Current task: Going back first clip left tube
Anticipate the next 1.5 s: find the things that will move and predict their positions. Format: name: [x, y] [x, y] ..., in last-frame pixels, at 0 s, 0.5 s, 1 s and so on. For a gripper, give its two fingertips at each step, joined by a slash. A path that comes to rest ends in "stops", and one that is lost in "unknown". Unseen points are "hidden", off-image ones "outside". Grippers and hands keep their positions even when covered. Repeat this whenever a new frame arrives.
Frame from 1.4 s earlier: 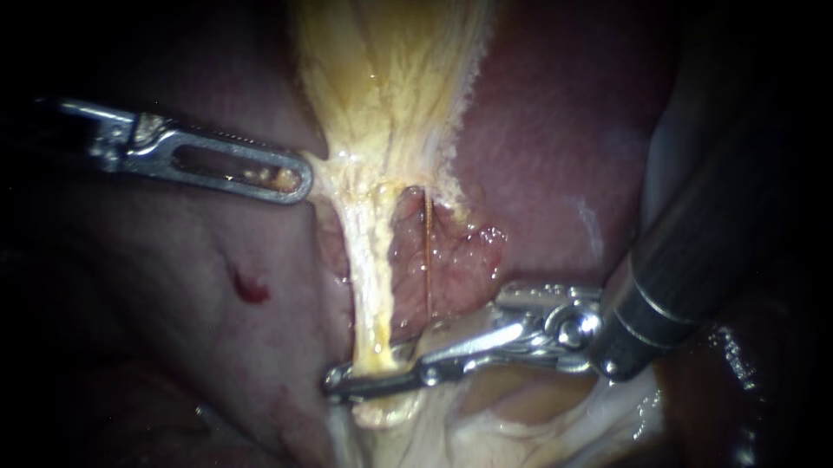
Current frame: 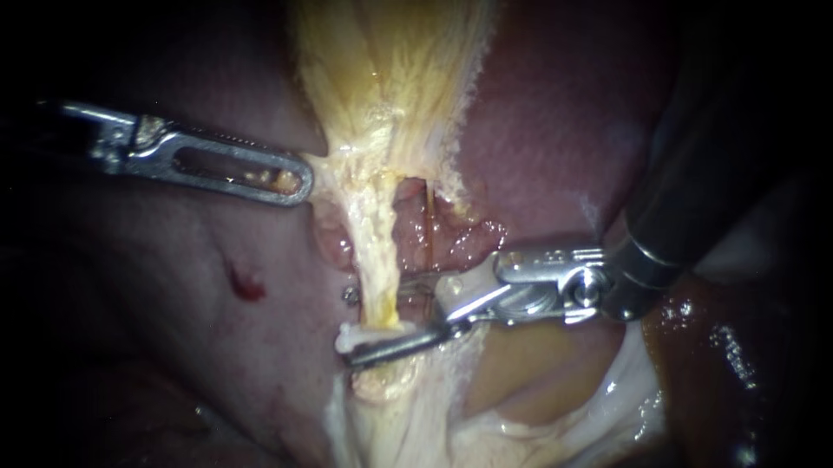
left gripper: [311, 181]/[307, 186] [310, 182]/[306, 187] [325, 189]/[321, 194] [364, 206]/[361, 212]
right gripper: [345, 295]/[349, 361] [423, 252]/[429, 326] [473, 225]/[480, 305] [481, 223]/[488, 304]

